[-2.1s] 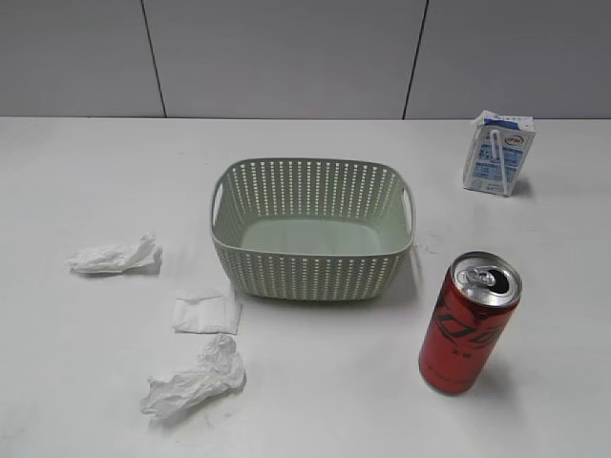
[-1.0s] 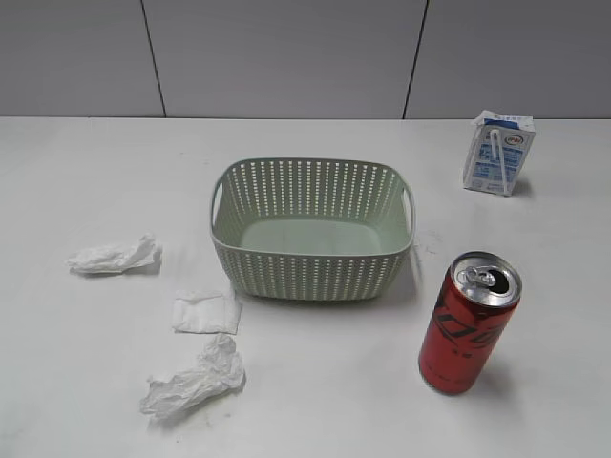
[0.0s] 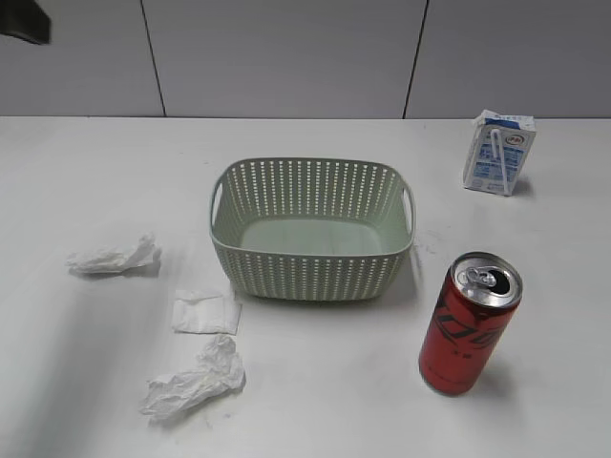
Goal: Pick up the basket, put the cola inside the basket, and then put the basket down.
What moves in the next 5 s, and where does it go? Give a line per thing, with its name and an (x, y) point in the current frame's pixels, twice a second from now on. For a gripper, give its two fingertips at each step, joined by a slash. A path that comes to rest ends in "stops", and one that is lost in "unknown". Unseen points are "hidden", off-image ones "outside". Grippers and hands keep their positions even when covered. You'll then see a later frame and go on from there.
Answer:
green perforated plastic basket: (313, 229) (313, 229) (313, 229) (313, 229) (318, 222) (310, 199) (278, 171) (275, 165) stops
robot's left gripper: outside/(40, 36) (151, 141)/(203, 144) (197, 202)/(246, 207) (209, 226)/(245, 227) (234, 234)/(234, 234) (226, 200)/(226, 200) (184, 182)/(184, 182) (182, 169)/(182, 169) stops
robot's right gripper: outside outside outside outside outside outside outside outside (533, 237)/(600, 227) (456, 273)/(524, 255) (451, 304)/(509, 290)

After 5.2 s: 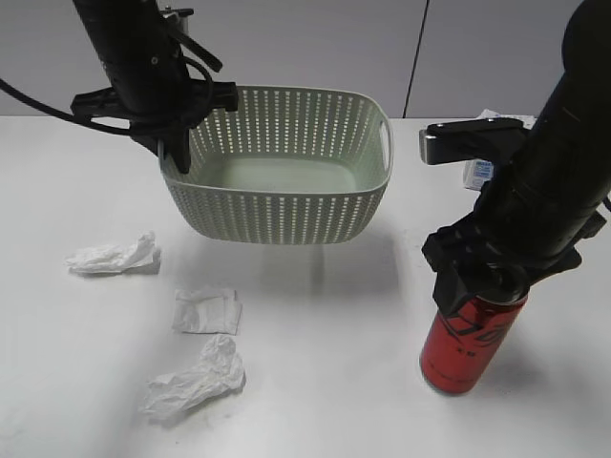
green perforated plastic basket: (277, 165) (278, 164) (279, 164) (279, 163) (282, 166) (291, 175) (300, 185) (303, 206) stops
red cola can: (472, 323) (473, 270) (422, 229) (370, 188) (332, 159) (339, 168) (346, 177) (347, 199) stops
robot's left gripper: (185, 169)/(185, 169) (187, 168)/(187, 168) (187, 168)/(187, 168) (190, 165)/(190, 165) (190, 166)/(190, 166) (209, 193)/(209, 193) (217, 194)/(217, 194) (221, 215)/(221, 215) (206, 211)/(250, 206) (133, 129)/(189, 117) outside/(9, 48)
robot's right gripper: (455, 305)/(505, 292) (456, 249)/(505, 234) (417, 23)/(471, 12) (319, 132)/(361, 113) (306, 147)/(354, 121) (412, 6)/outside outside outside outside outside outside

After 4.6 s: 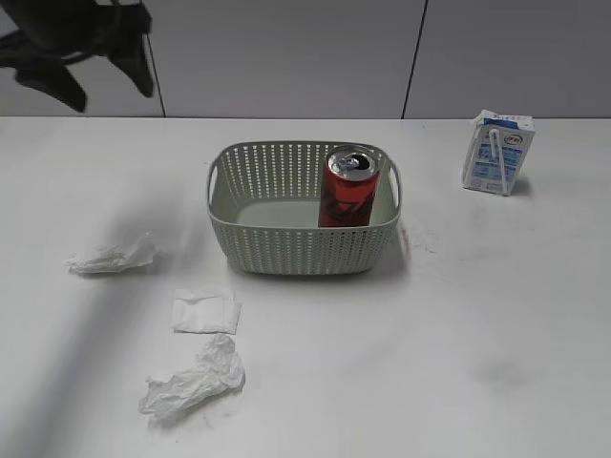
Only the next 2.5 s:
robot's left gripper: (94, 107)/(152, 96) outside/(7, 36) outside outside stops

